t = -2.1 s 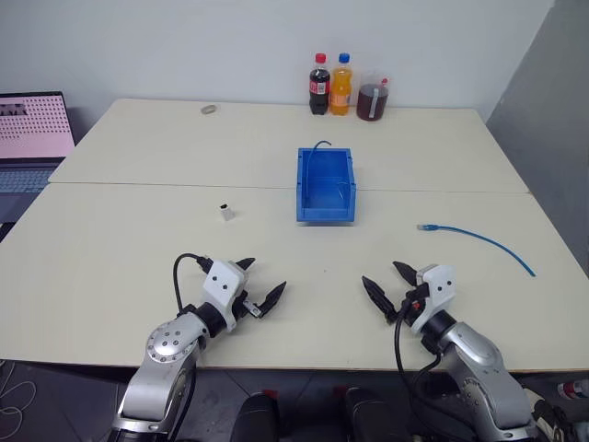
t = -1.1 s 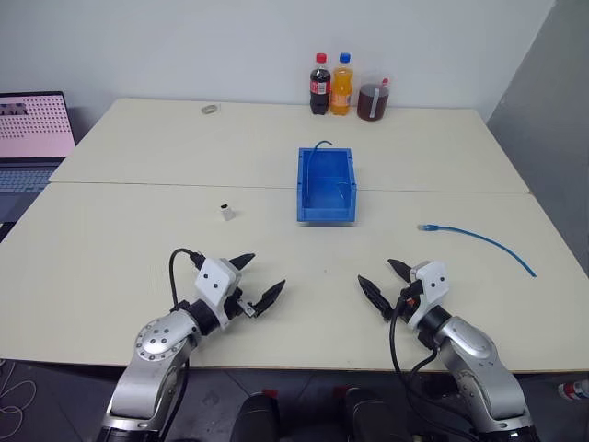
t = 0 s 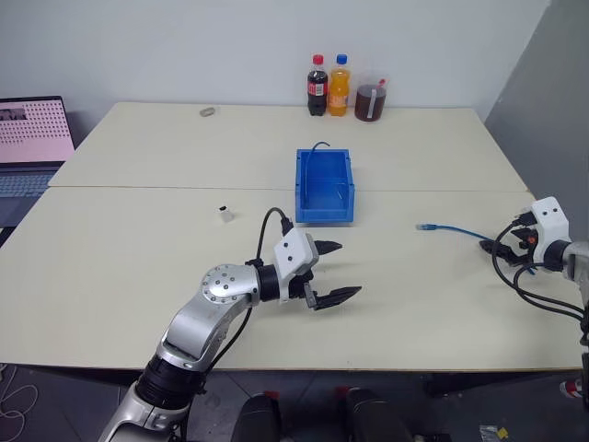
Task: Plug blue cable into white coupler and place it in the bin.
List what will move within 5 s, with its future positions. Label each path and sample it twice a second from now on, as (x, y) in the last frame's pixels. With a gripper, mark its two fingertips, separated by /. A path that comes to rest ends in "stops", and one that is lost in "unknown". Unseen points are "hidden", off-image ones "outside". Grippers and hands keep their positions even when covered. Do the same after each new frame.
blue network cable: (479, 238) (476, 239) (467, 235) (385, 241) (338, 251) (339, 255) (344, 255) (351, 257) (368, 254) (404, 237) (405, 237)
left gripper: (342, 246)/(362, 287) (345, 250)/(363, 293) (335, 266)/(349, 309) (262, 282)/(281, 313) (236, 275)/(257, 298) (249, 260)/(269, 284) (279, 252)/(292, 276) (294, 268)/(296, 275) (305, 274)/(307, 280) (320, 268)/(322, 275) (317, 266)/(320, 273)
right gripper: (479, 243)/(511, 231) (485, 248)/(497, 242) (484, 246)/(487, 242) (404, 247)/(406, 243) (361, 268)/(364, 250) (362, 294)/(366, 259) (342, 314)/(349, 273) (340, 305)/(350, 267) (330, 301)/(344, 266) (320, 278)/(334, 255) (319, 265)/(325, 252)

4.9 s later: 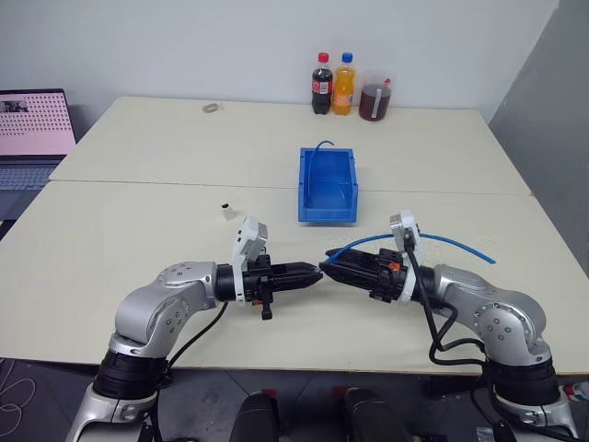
blue network cable: (405, 237) (407, 238) (410, 239) (411, 240) (411, 240) (411, 240) (411, 239) (411, 239) (415, 239) (435, 242) (410, 234)
white coupler: (227, 212) (227, 211) (227, 211) (228, 211) hidden hidden hidden hidden hidden (284, 254) (309, 280)
left gripper: (321, 269)/(323, 275) (299, 253)/(310, 263) (276, 237)/(297, 252) (238, 224)/(271, 239) (228, 221)/(266, 227) (217, 217)/(260, 215) (211, 215)/(252, 209) (224, 209)/(239, 207) (228, 216)/(243, 218) (286, 249)/(296, 263) (312, 275)/(318, 294)
right gripper: (318, 265)/(325, 252) (323, 264)/(328, 253) (327, 262)/(330, 254) (330, 261)/(332, 254) (332, 260)/(334, 254) (333, 259)/(335, 253) (334, 259)/(336, 253) (334, 259)/(336, 253) (337, 258)/(339, 252) (347, 268)/(350, 261) (324, 263)/(326, 255)

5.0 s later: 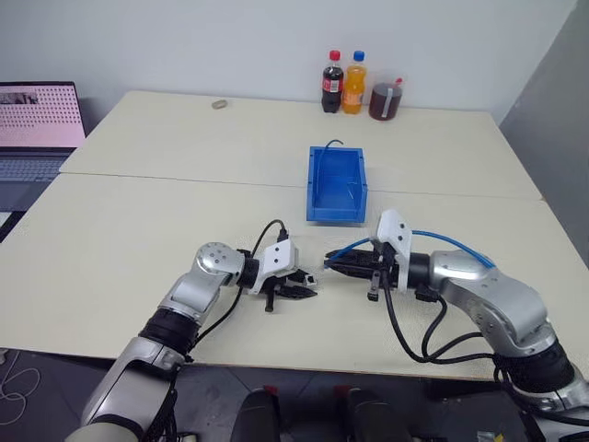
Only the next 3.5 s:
blue network cable: (410, 234) (384, 237) (375, 238) (367, 235) (359, 233) (363, 216) (382, 172) (401, 129)
white coupler: (309, 280) (310, 281) (310, 281) (309, 281) (307, 283) (310, 266) (317, 221) (325, 176)
left gripper: (312, 275)/(318, 294) (313, 275)/(318, 294) (312, 276)/(318, 294) (311, 277)/(317, 295) (310, 278)/(315, 296) (304, 267)/(313, 286) (290, 233)/(308, 256) (277, 200)/(303, 227)
right gripper: (324, 263)/(326, 255) (313, 272)/(314, 264) (310, 277)/(311, 269) (307, 279)/(308, 271) (305, 280)/(306, 273) (309, 262)/(310, 255) (320, 213)/(322, 205) (331, 164)/(334, 156)

